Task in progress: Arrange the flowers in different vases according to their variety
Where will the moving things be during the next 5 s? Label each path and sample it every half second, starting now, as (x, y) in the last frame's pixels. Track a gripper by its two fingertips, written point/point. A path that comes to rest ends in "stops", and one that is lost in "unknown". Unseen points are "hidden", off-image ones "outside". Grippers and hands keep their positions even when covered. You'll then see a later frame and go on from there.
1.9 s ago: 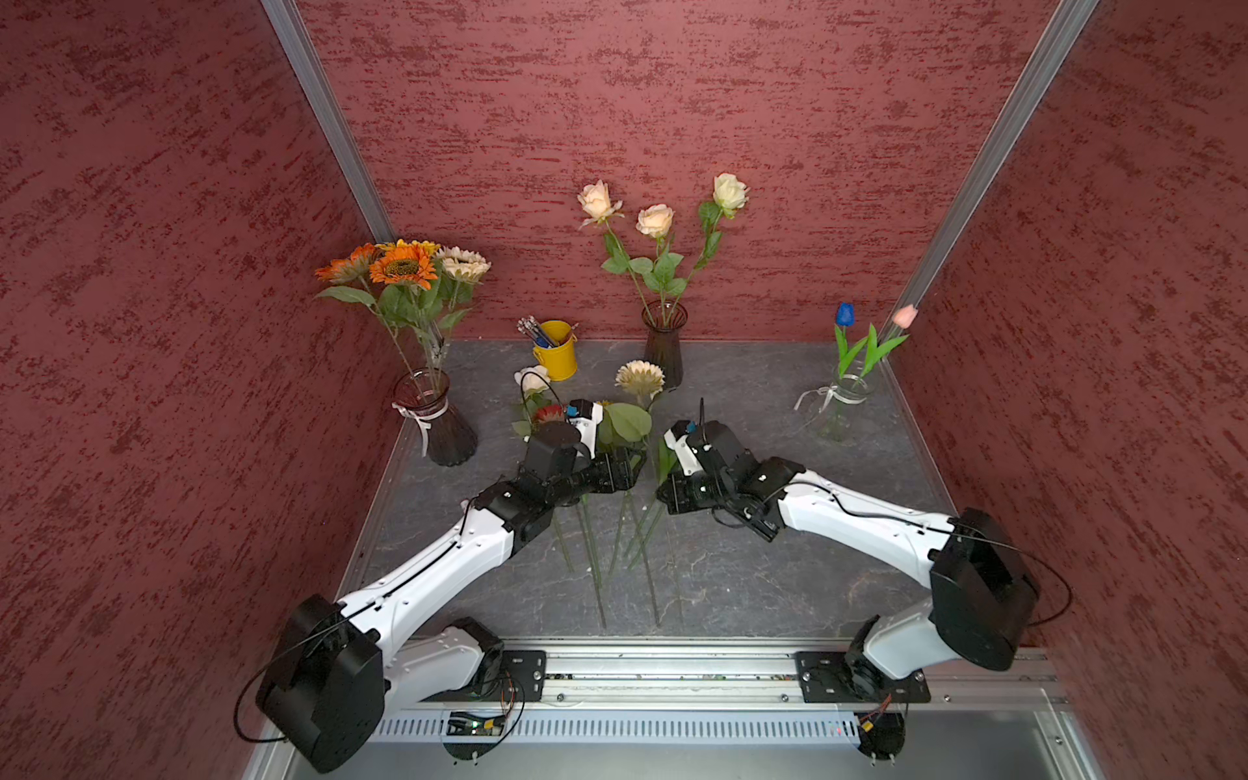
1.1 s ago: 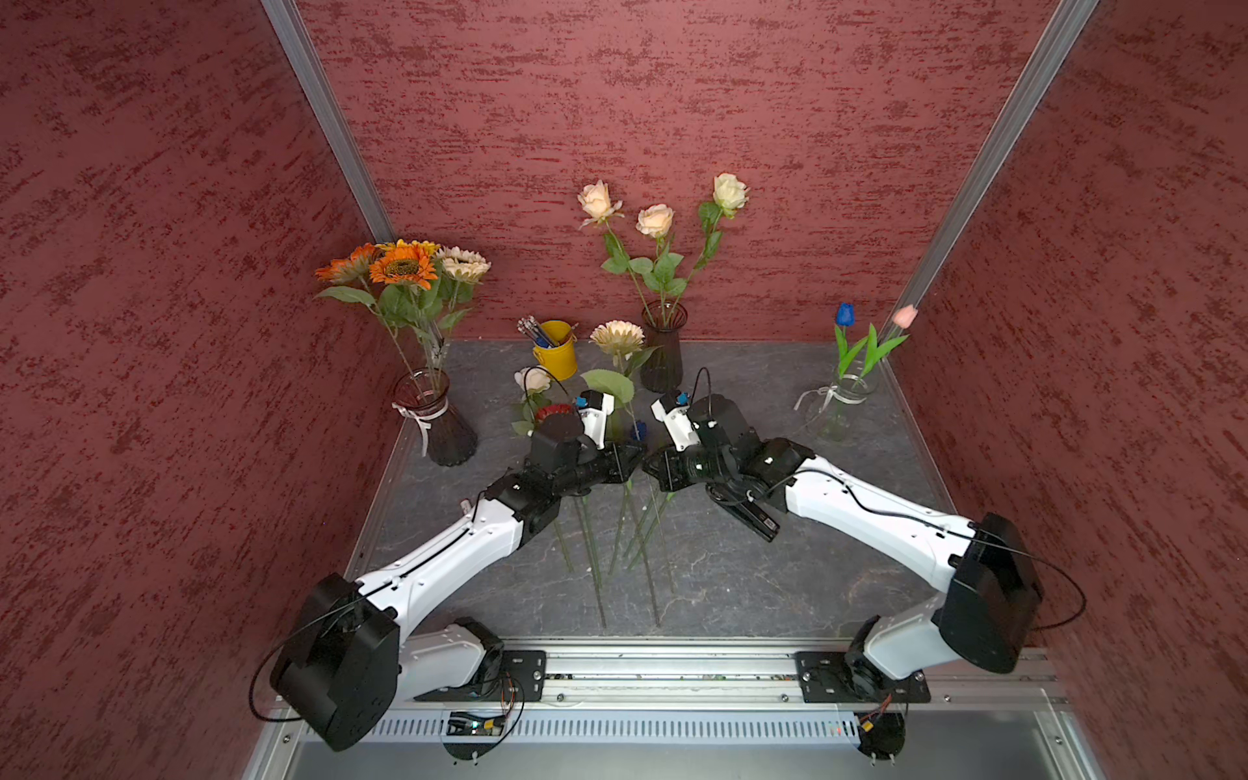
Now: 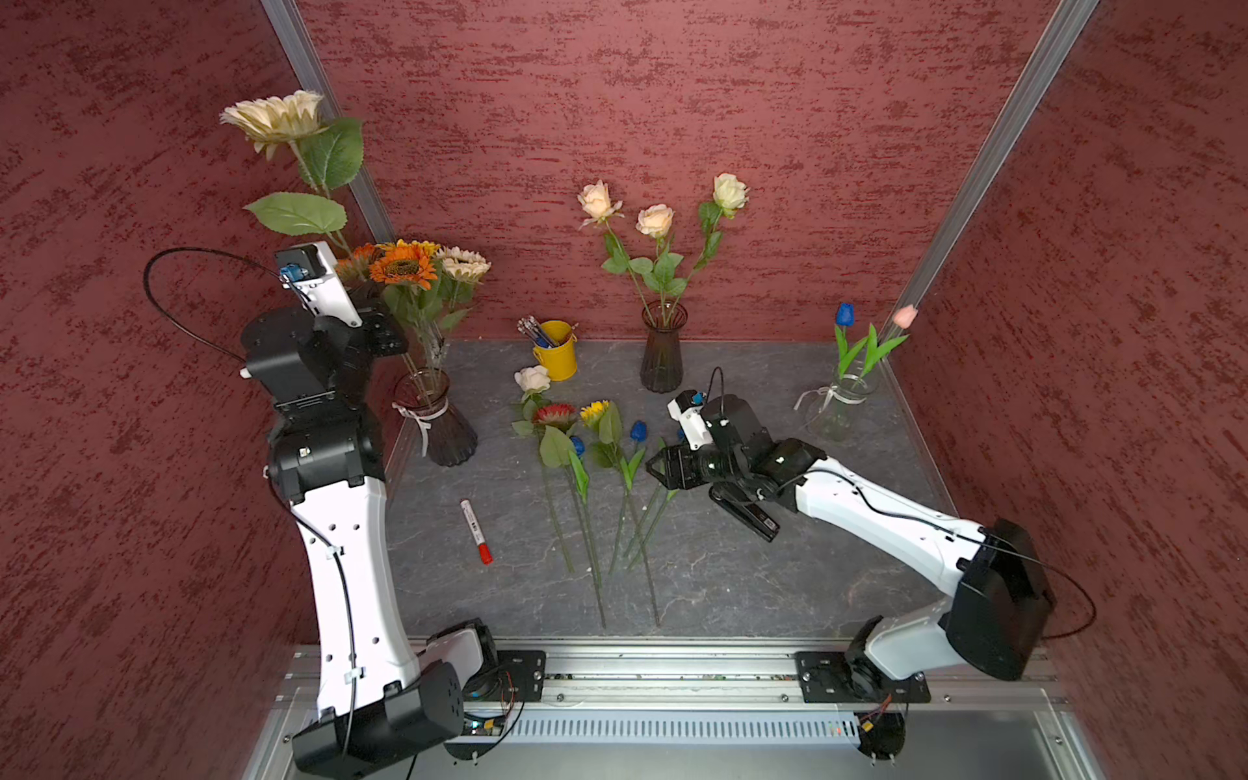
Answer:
cream gerbera daisy: (318, 199) (310, 209) (386, 324) (353, 343) stops
robot's left gripper: (370, 284)/(373, 284) (361, 273)/(363, 273) (396, 359)/(443, 346) (399, 380)/(454, 365) (476, 467)/(523, 449) (529, 512)/(572, 495) (544, 525)/(572, 515) (548, 537)/(568, 530) (556, 535)/(566, 533) (552, 539)/(554, 538) (539, 503)/(541, 503)
robot's right gripper: (648, 467)/(673, 460) (642, 445)/(668, 442) (636, 438)/(661, 435) (651, 467)/(677, 466) (650, 476)/(675, 475) (650, 477)/(675, 476) (651, 476)/(675, 475) (652, 476)/(677, 475) (652, 477)/(677, 475) (654, 477)/(679, 476) (645, 470)/(669, 470)

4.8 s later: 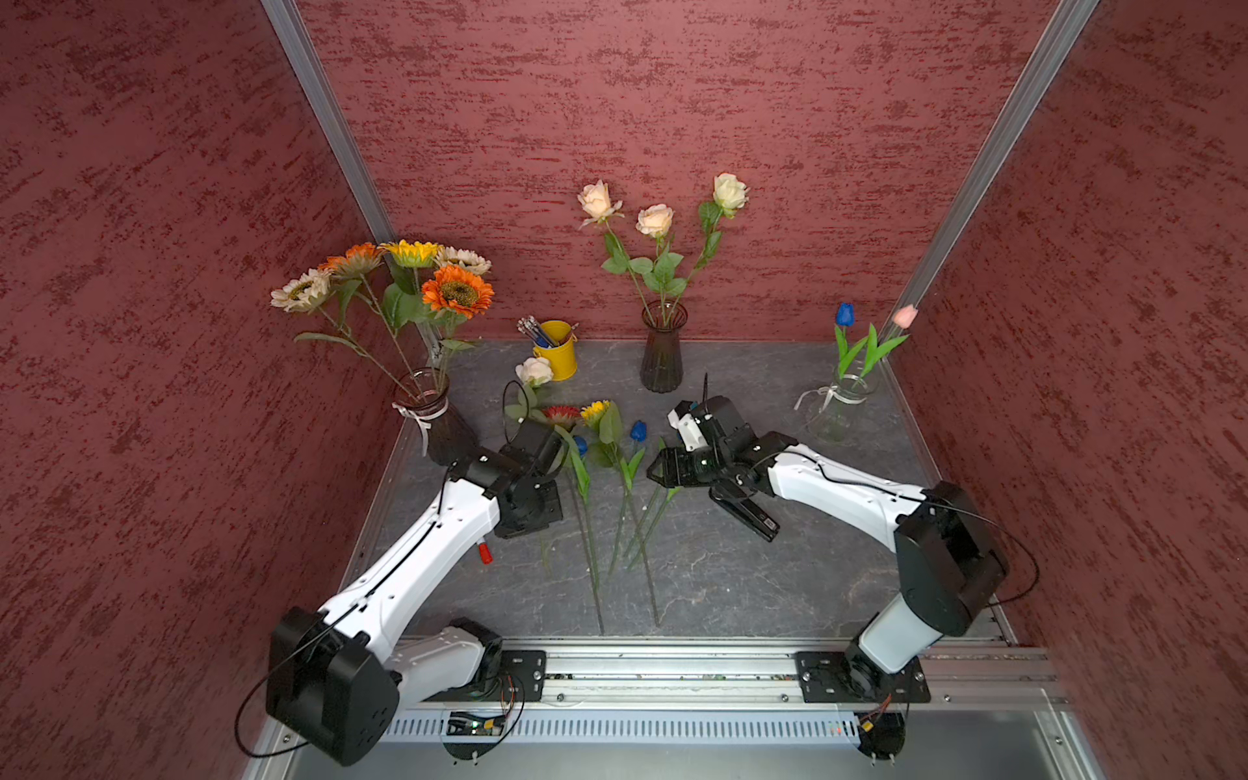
pale pink rose: (536, 439) (583, 411) (615, 409) (622, 447) (624, 455) (625, 456) (632, 444) (643, 412) (647, 415) (656, 415) (679, 320)
robot's left gripper: (538, 520)/(540, 520) (566, 504)/(568, 504) (588, 487)/(590, 487) (578, 503)/(602, 505) (609, 520)/(629, 522) (617, 521)/(625, 521) (618, 503)/(620, 503) (627, 490)/(630, 490) (628, 484)/(643, 485) (566, 495)/(607, 490) (551, 512)/(591, 502)
robot's right gripper: (648, 473)/(673, 473) (638, 459)/(661, 459) (604, 416)/(617, 424) (619, 419)/(635, 431) (662, 417)/(680, 428) (665, 419)/(683, 430) (665, 427)/(683, 438) (637, 424)/(650, 433) (632, 428)/(632, 428) (633, 456)/(634, 456) (650, 377)/(652, 376)

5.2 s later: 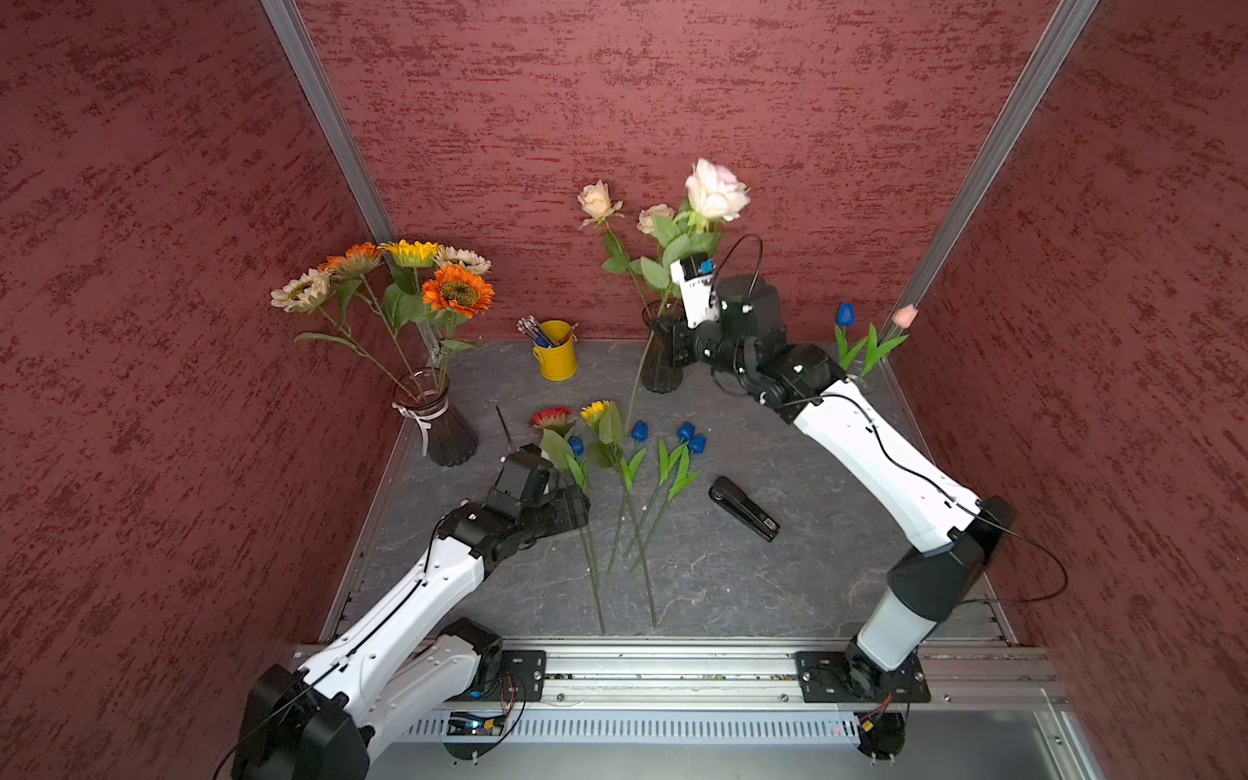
pale pink rose: (679, 267) (708, 195) (705, 208) (712, 205) (755, 172) (694, 236) (665, 251) (649, 252) stops
robot's left gripper: (547, 514)/(587, 503) (537, 516)/(578, 503) (535, 519)/(575, 505) (534, 524)/(574, 509) (537, 524)/(576, 509) (537, 523)/(576, 508) (538, 527)/(577, 512) (547, 531)/(571, 523) (557, 517)/(576, 509) (562, 508)/(572, 505) (566, 500)/(567, 500)
robot's right gripper: (658, 320)/(660, 320) (694, 242)/(696, 241) (691, 252)/(693, 251) (695, 252)/(697, 251) (719, 218)/(721, 217) (677, 277)/(689, 273) (707, 374)/(744, 368) (718, 425)/(752, 422) (722, 411)/(756, 408) stops

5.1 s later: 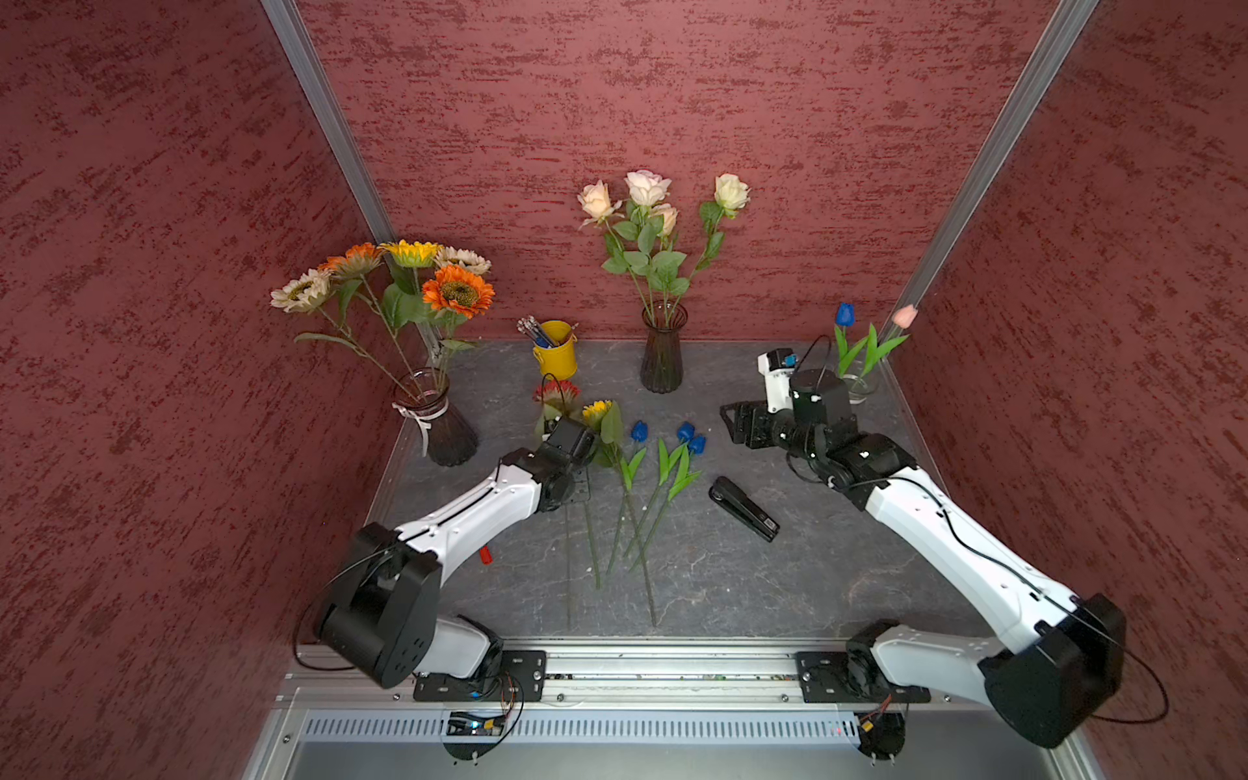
red gerbera daisy: (562, 464) (536, 373) (383, 203) (283, 198) (245, 200) (255, 208) (313, 257) (378, 328) (380, 319) stops
robot's left gripper: (565, 487)/(566, 487) (543, 427)/(545, 427) (409, 291)/(411, 291) (339, 279)/(341, 279) (326, 271)/(327, 271) (330, 271)/(331, 271) (364, 305)/(374, 303) (404, 386)/(456, 365) (476, 469)/(521, 446) (564, 519)/(601, 501) (605, 497)/(624, 489)
robot's right gripper: (723, 410)/(757, 407) (723, 408)/(757, 405) (722, 408)/(756, 405) (718, 404)/(752, 401) (713, 396)/(747, 394) (709, 396)/(743, 395) (710, 397)/(743, 395) (696, 409)/(726, 408) (660, 468)/(688, 464) (680, 457)/(710, 456) (700, 444)/(731, 445)

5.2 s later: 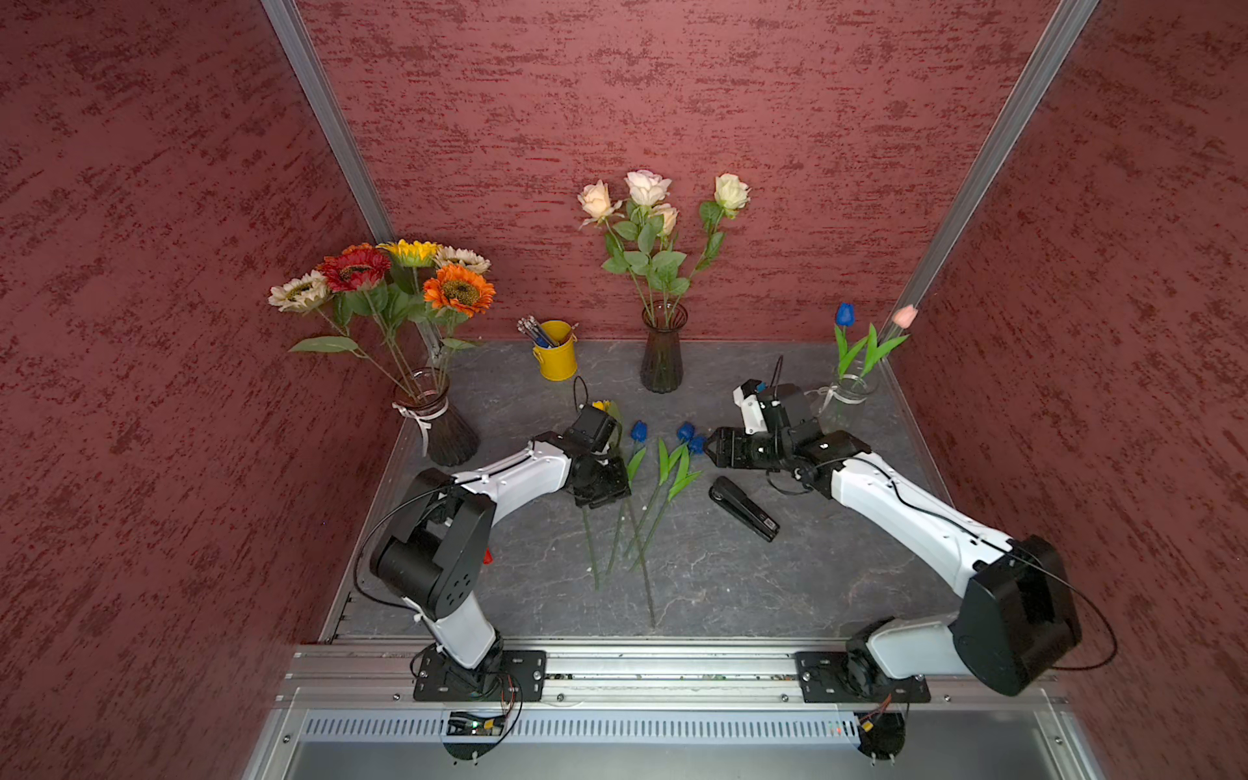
yellow sunflower: (618, 476) (618, 476) (618, 476) (618, 476) (595, 394) (408, 254) (311, 230) (337, 285) (353, 337) stops
robot's left gripper: (616, 499)/(630, 493) (626, 498)/(639, 493) (630, 511)/(642, 507) (633, 515)/(634, 514) (632, 460)/(634, 460) (443, 339)/(445, 339) (364, 286)/(366, 285) (395, 341)/(408, 339) (408, 406)/(463, 387) (514, 502)/(556, 488) (558, 536)/(592, 525)

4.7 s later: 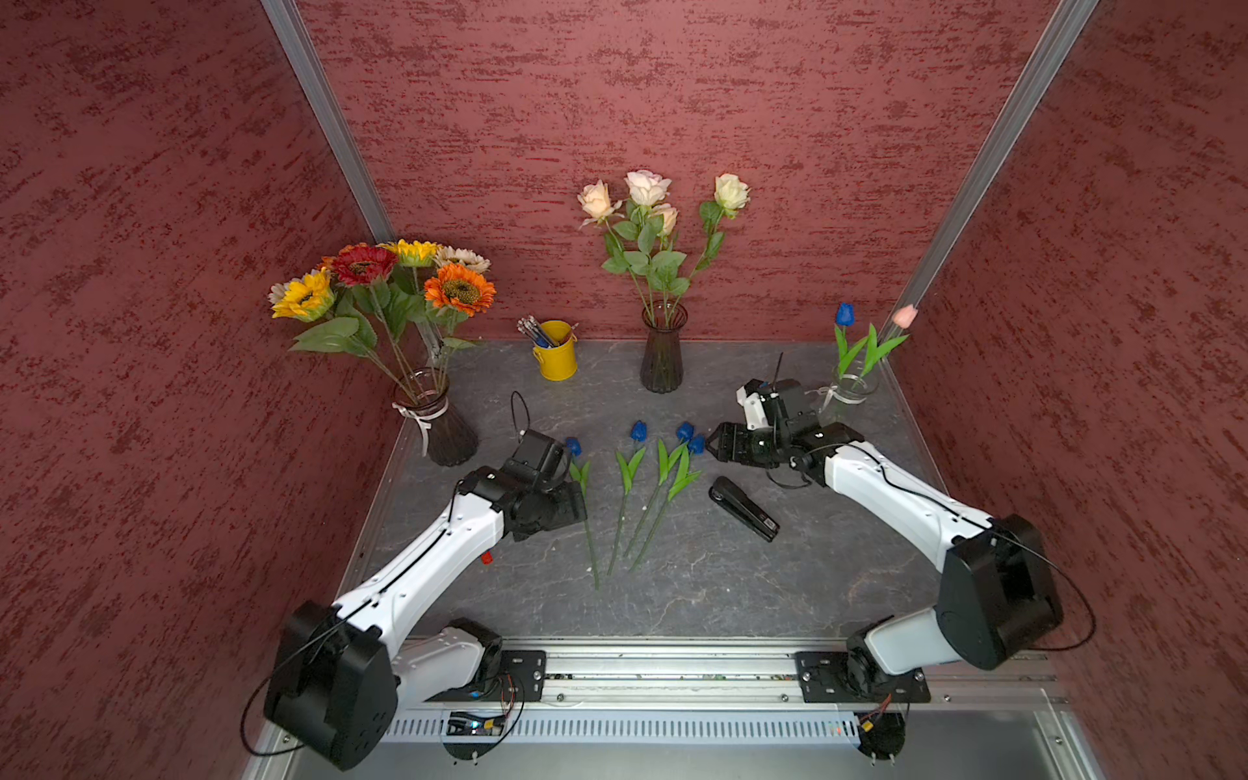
blue tulip: (583, 497) (583, 497) (584, 497) (599, 470) (639, 410) (668, 399) (673, 400) (679, 404) (734, 384) (865, 330) (920, 294)
robot's left gripper: (540, 522)/(582, 509) (566, 537)/(593, 527) (587, 526)/(591, 524) (598, 496)/(599, 496) (637, 450)/(638, 450) (669, 438)/(670, 438) (673, 440)/(674, 441) (678, 444)/(679, 444) (631, 438)/(664, 441) (583, 473)/(618, 469) (580, 490)/(615, 484)
robot's right gripper: (705, 445)/(734, 449) (705, 445)/(734, 450) (705, 446)/(734, 451) (698, 447)/(726, 452) (682, 444)/(704, 449) (673, 431)/(683, 434) (668, 430)/(675, 432) (667, 427)/(669, 428) (699, 417)/(700, 417) (855, 365)/(857, 366) (908, 310)/(910, 310)

